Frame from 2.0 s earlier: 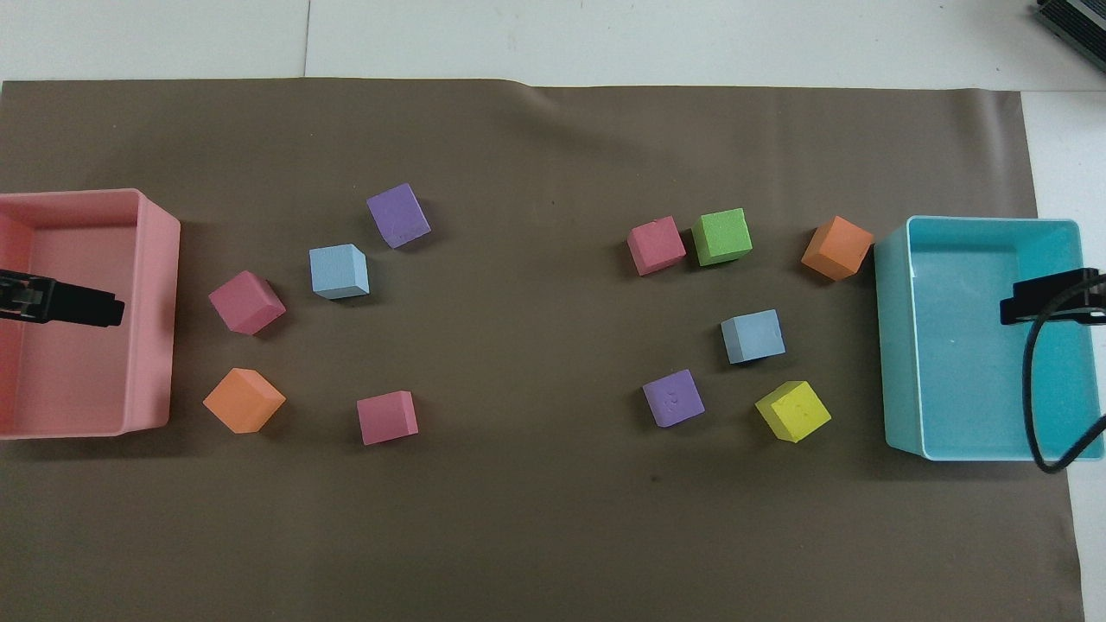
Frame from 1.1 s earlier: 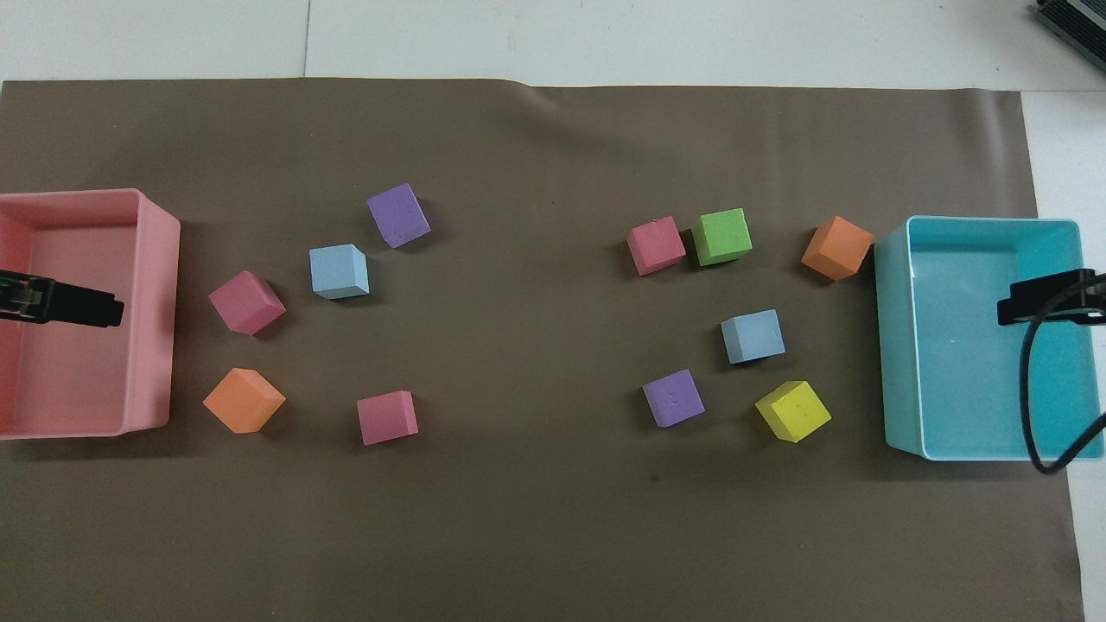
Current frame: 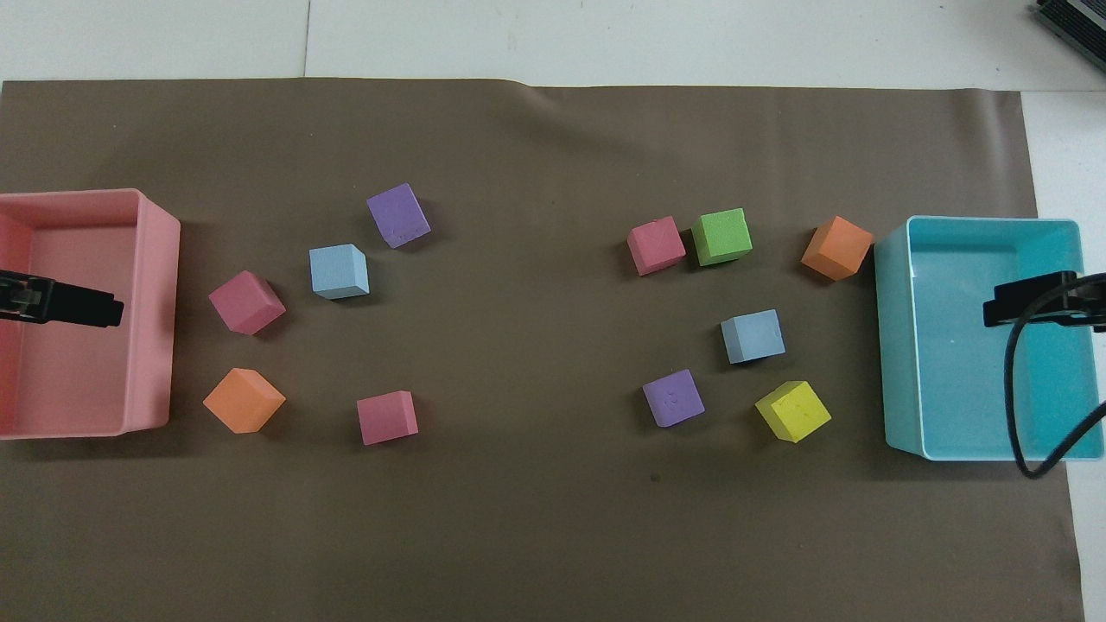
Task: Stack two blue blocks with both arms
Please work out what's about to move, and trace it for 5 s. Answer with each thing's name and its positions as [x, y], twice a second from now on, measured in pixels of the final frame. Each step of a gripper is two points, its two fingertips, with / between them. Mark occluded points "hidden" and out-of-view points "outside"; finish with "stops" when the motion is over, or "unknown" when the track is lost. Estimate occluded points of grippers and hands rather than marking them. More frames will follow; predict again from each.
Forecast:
robot's right gripper: [1095, 318]/[993, 314] [1088, 318]/[986, 314] [1087, 318]/[985, 315] [1088, 318]/[986, 315] [1098, 319]/[996, 314] outside/[1020, 312] [1044, 325]/[950, 323] [899, 313]/[822, 321] [815, 311]/[751, 321] [798, 331]/[739, 344] [792, 348]/[735, 361]

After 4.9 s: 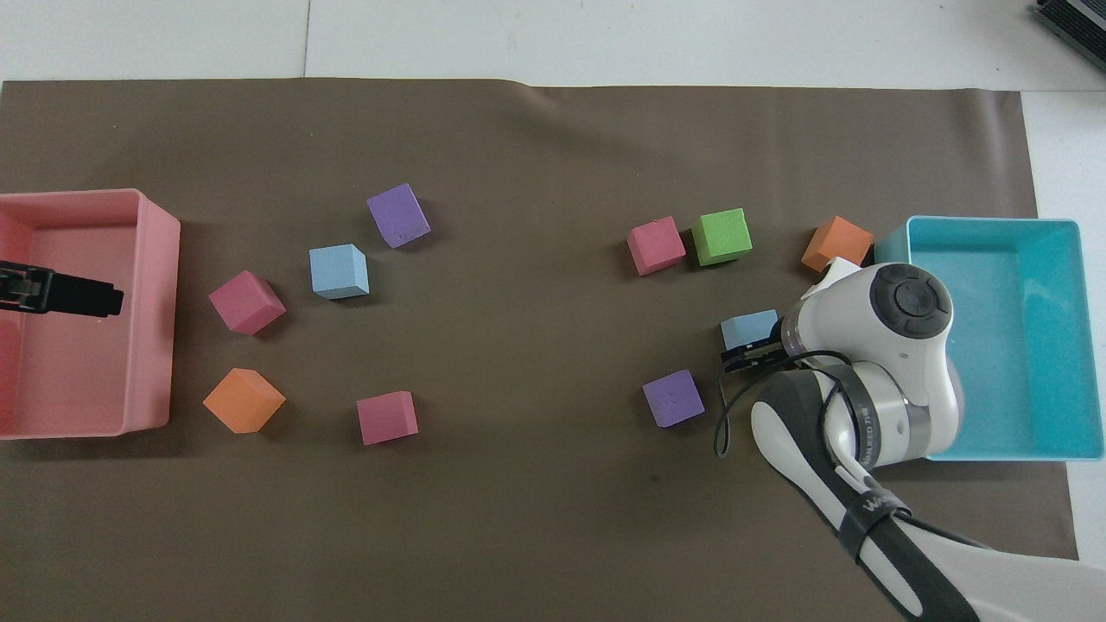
light blue block: [752, 337] [752, 336] [759, 325] [785, 300] [722, 290] [683, 285] hidden hidden hidden hidden hidden
robot's left gripper: [108, 299]/[7, 287] [135, 267]/[39, 255] [206, 226]/[120, 218] [253, 197]/[173, 193] [314, 228]/[244, 223] [353, 252]/[288, 249] [356, 262]/[292, 260] [363, 270]/[301, 268] [373, 275]/[312, 272] [372, 275]/[311, 272] [361, 276]/[321, 274]
robot's right gripper: [793, 346]/[736, 360] [783, 351]/[737, 362] [780, 343]/[746, 351] [811, 323]/[778, 330] [736, 319]/[702, 323] [699, 315]/[664, 318] [594, 343]/[561, 344] [563, 355]/[532, 356] [567, 363]/[537, 363] [567, 367]/[537, 367] [582, 361]/[522, 361]

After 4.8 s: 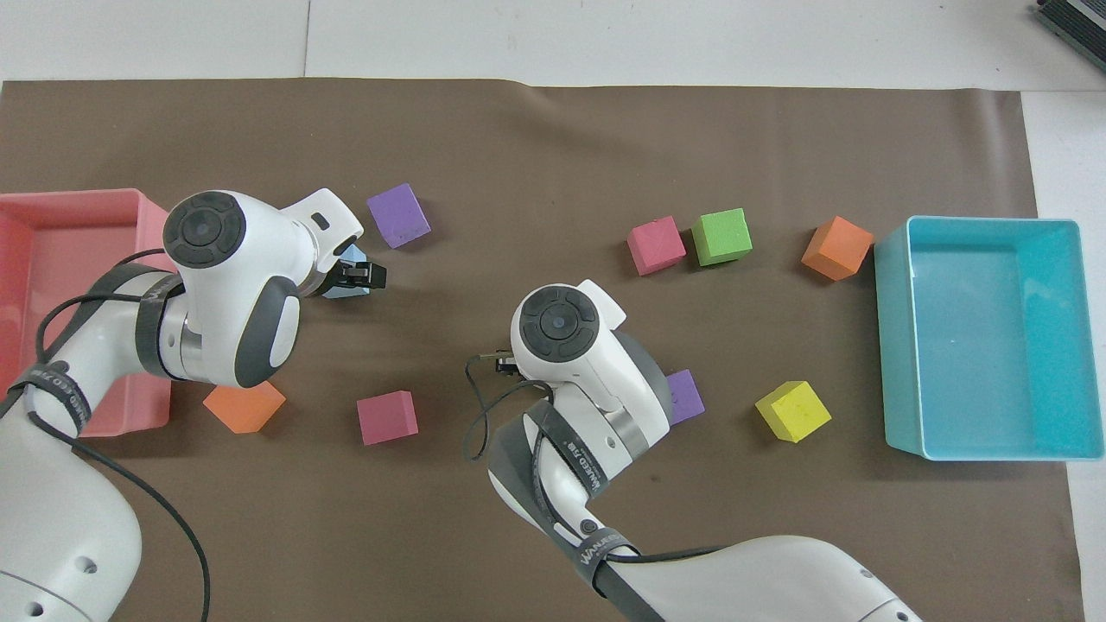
light blue block: [339, 271] [340, 268] [356, 263] [433, 273] [505, 285] hidden hidden hidden hidden hidden hidden
robot's left gripper: [370, 277]/[311, 274] [359, 273]/[320, 272] [357, 267]/[315, 267] [448, 274]/[405, 273] [551, 296]/[509, 296] [576, 329]/[535, 328] [578, 340]/[538, 339] [569, 346]/[529, 345] [573, 349]/[533, 347] [575, 351]/[535, 349] [588, 351]/[523, 348]
robot's right gripper: [574, 367]/[530, 367] [597, 340]/[532, 337] [665, 302]/[598, 292] [677, 307]/[625, 303] [646, 315]/[632, 312] [622, 330]/[622, 330] stops

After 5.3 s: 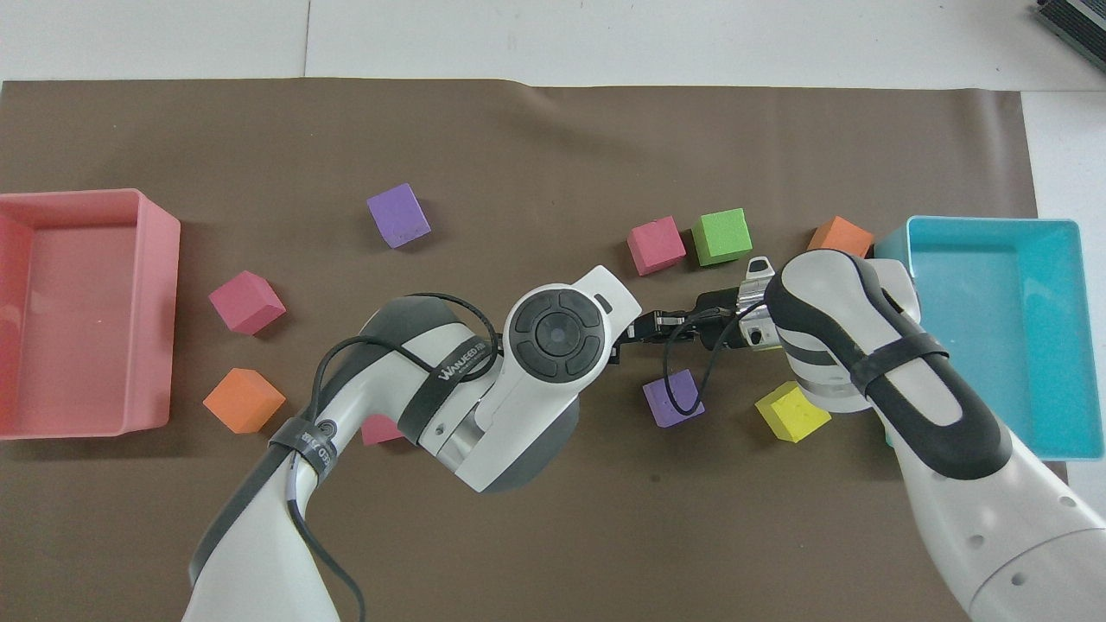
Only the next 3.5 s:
robot's left gripper: [590, 349]/[523, 346] [568, 331]/[496, 332] [431, 278]/[352, 279] [249, 248]/[157, 249] [88, 268]/outside [97, 301]/outside stops
robot's right gripper: [616, 336]/[615, 336] [615, 336]/[615, 336] [627, 319]/[625, 319] [704, 305]/[666, 303] [873, 286]/[802, 294] [990, 290]/[903, 290] outside/[1014, 318] outside/[1008, 308]

